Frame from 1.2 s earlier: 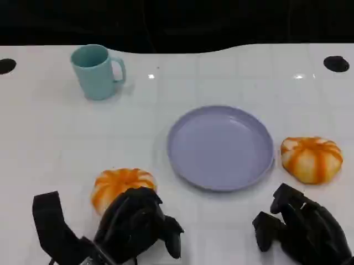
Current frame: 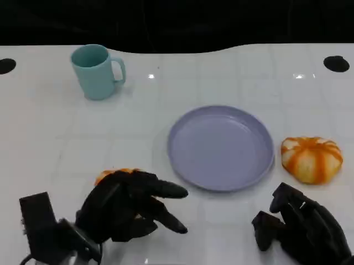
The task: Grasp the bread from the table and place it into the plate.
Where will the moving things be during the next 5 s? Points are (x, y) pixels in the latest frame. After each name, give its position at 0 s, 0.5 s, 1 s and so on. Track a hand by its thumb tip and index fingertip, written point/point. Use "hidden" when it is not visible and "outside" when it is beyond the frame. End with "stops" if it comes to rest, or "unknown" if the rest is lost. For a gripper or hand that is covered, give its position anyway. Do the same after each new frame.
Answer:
orange-striped bread bun: (124, 193) (124, 193) (124, 193) (124, 193) (124, 193) (124, 192) (125, 186) (123, 177) (127, 168) (131, 159) (153, 139)
left black robot hand: (155, 226)/(186, 193) (159, 235)/(185, 171) (144, 235)/(166, 162) (140, 230)/(159, 163) (135, 224)/(151, 164) (132, 218)/(145, 164) (135, 206)/(143, 165) (137, 193)/(139, 165) (137, 179)/(142, 152) (136, 165)/(146, 140) (158, 143)/(167, 117)

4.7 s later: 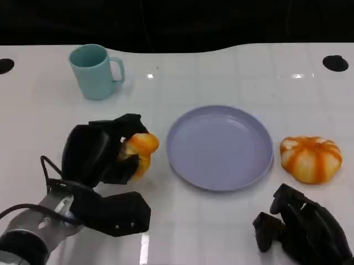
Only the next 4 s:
orange-striped bread bun: (132, 156) (166, 128) (209, 134) (216, 147) (228, 151) (237, 155) stops
left black robot hand: (136, 159)/(147, 135) (173, 132)/(180, 105) (220, 140)/(220, 113) (224, 160)/(226, 124) (218, 157)/(220, 122) (211, 163)/(212, 129) (197, 199)/(194, 165) (183, 235)/(176, 201) (174, 257)/(165, 223)

